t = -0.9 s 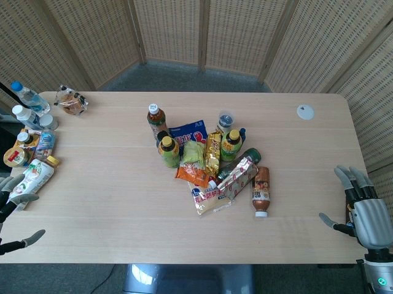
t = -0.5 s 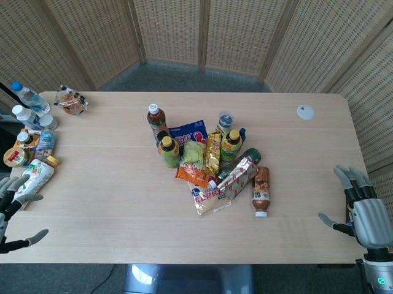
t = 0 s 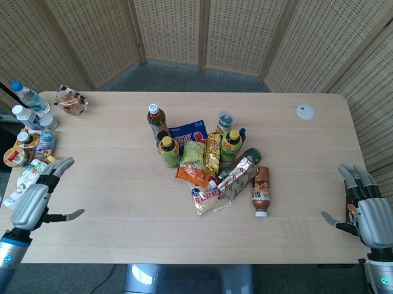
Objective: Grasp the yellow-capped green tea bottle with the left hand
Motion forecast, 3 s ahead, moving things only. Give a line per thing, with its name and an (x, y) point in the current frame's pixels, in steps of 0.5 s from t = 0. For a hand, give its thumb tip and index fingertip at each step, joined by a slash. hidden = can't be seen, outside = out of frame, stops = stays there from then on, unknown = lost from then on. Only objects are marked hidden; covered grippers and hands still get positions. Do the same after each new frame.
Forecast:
left robot hand: (84, 210)/(74, 160) (125, 183)/(113, 136) (157, 172)/(146, 129) (169, 170)/(159, 130) (179, 164)/(172, 135) (182, 160)/(176, 140) (181, 151)/(174, 132)
right robot hand: (322, 213)/(339, 168) (321, 213)/(338, 168) (323, 212)/(341, 167) (327, 211)/(349, 165) (330, 209)/(353, 163) stops

